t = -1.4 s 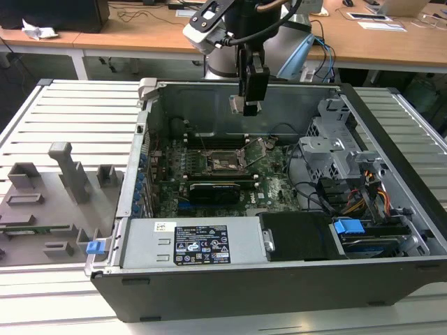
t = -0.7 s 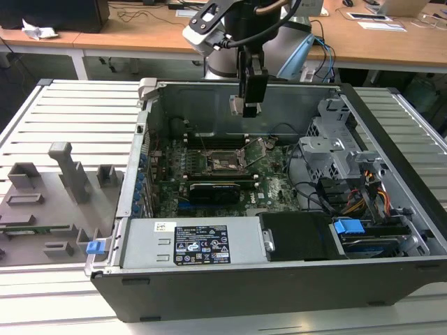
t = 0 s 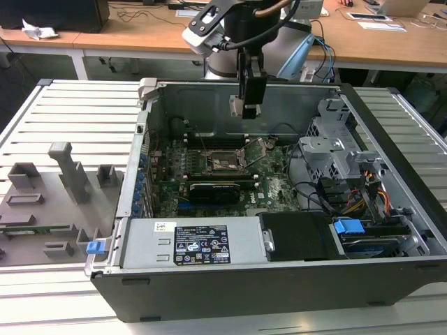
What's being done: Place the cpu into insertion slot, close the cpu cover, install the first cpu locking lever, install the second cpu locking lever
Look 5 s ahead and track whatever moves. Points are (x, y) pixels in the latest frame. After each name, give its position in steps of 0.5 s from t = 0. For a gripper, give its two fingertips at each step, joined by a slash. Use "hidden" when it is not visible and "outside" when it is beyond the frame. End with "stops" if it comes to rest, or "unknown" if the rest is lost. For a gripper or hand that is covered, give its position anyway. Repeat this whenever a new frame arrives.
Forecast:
silver cpu chip: (245, 107) (245, 108) (245, 109) (245, 110) (245, 110) (245, 111) (243, 112) (242, 114) (241, 116) (240, 117) (240, 119)
gripper: (247, 129)/(244, 112) (247, 129)/(244, 113) (247, 130)/(244, 114) (247, 131)/(244, 114) (247, 131)/(244, 115) (246, 132)/(244, 116) (246, 133)/(244, 117) (244, 134)/(241, 118) (242, 136)/(240, 119) (241, 138)/(239, 121) (240, 141)/(238, 124)

